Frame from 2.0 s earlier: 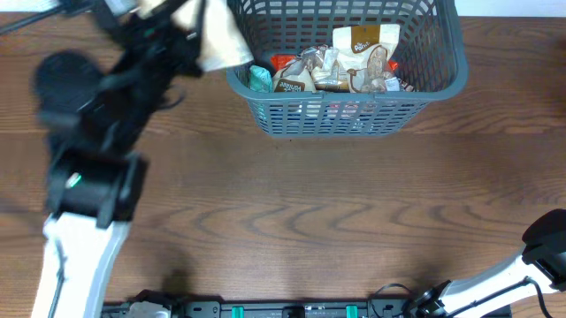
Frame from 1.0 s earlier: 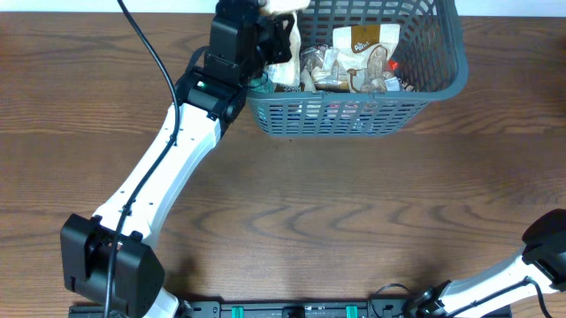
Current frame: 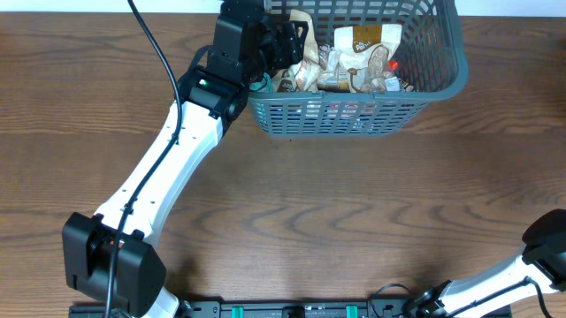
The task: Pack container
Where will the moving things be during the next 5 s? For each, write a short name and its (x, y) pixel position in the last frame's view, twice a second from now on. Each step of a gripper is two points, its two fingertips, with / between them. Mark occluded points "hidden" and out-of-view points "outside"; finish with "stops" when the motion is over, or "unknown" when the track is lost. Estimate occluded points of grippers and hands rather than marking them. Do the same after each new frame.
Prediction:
robot's left gripper: (266, 28)/(301, 25) outside (115, 129)/(175, 134) (83, 238)/(147, 243) (78, 239)/(147, 244) (78, 184)/(154, 206) (91, 176)/(162, 192) (128, 174)/(187, 192) (140, 176)/(195, 194) (138, 173)/(191, 184) (128, 183)/(178, 181)

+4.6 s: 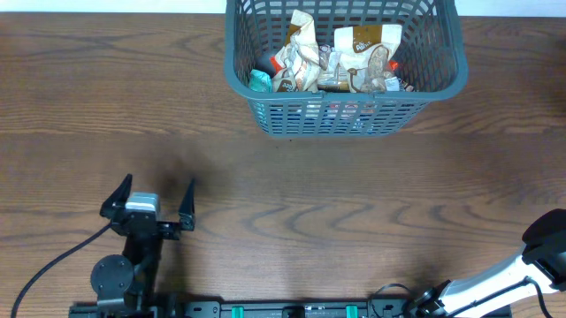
robot's left gripper: (132, 175)/(185, 181) (129, 185)/(178, 182) (125, 187)/(174, 182) (121, 180)/(171, 174) stops
robot's right gripper: outside outside outside outside outside outside outside outside outside outside (509, 93)/outside

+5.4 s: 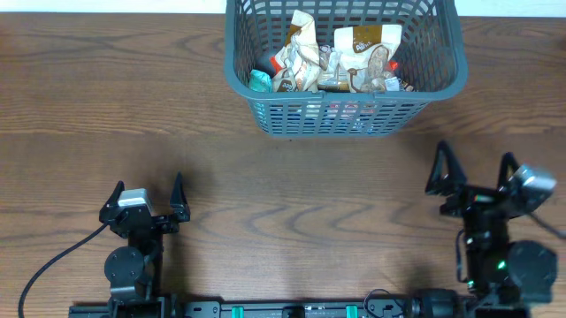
robot's right gripper: (450, 144)/(503, 153) (434, 160)/(487, 160) (436, 163)/(489, 166) (422, 164)/(471, 168) (414, 167)/(462, 170) (398, 176)/(446, 174) (391, 180)/(439, 174) stops

